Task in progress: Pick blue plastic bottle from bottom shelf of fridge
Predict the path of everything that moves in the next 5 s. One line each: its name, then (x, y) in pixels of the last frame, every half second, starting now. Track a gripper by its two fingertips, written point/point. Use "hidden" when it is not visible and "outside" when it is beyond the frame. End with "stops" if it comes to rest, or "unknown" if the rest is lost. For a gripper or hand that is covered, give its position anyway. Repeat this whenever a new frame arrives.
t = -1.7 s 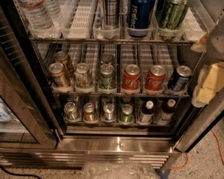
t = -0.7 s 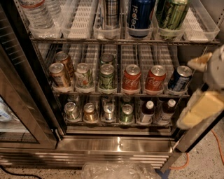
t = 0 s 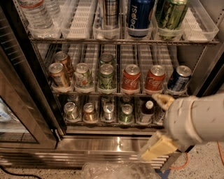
robot gripper with yellow fingers: (140, 158)/(153, 96) (124, 150)/(143, 96) (119, 146)/(145, 99) (120, 142)/(151, 104) (123, 140)/(159, 108) (128, 140)/(167, 113) (133, 139)/(175, 117) (134, 136)/(178, 118) (135, 135)/(180, 121) (136, 137)/(179, 125) (136, 138)/(178, 129)

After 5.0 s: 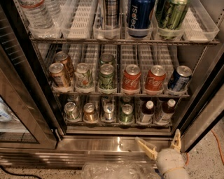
robot gripper with yellow fingers: (136, 138)/(178, 129) (140, 137)/(180, 130) (144, 135)/(183, 130) (146, 133)/(180, 130) (153, 129)/(173, 127) (151, 130)/(174, 127) (152, 127)/(173, 125) (153, 123)/(173, 122) (154, 117)/(173, 117) (155, 112)/(174, 113) (156, 109)/(174, 111)

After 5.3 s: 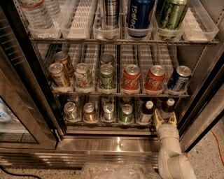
dark drink bottle with white cap: (166, 111) (166, 111) (165, 111) (165, 111) (166, 111) (168, 113) (168, 119) (168, 120) (165, 120) (163, 121) (159, 128)
dark drink bottle with white cap: (161, 100) (161, 100) (161, 100) (161, 100) (161, 100) (162, 100) (163, 102) (163, 107) (163, 109) (163, 110) (164, 111)
robot gripper with yellow fingers: (156, 109)/(174, 111) (156, 109)/(174, 112) (156, 109)/(174, 112) (156, 109)/(174, 111) (157, 108)/(175, 111) (158, 110)/(177, 113) (159, 113)/(179, 116) (158, 117)/(178, 118) (156, 119)/(176, 118) (154, 122)/(173, 119) (150, 132)/(169, 125)

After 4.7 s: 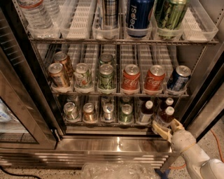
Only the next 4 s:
dark drink bottle with white cap: (162, 121) (158, 132) (153, 144) (152, 142) (151, 142) (151, 142) (150, 141) stops
robot gripper with yellow fingers: (153, 122)/(172, 119) (148, 136)/(167, 129) (143, 150)/(162, 138) (141, 151)/(162, 137) (141, 152)/(160, 137) (142, 153)/(159, 135) (143, 152)/(158, 133) stops

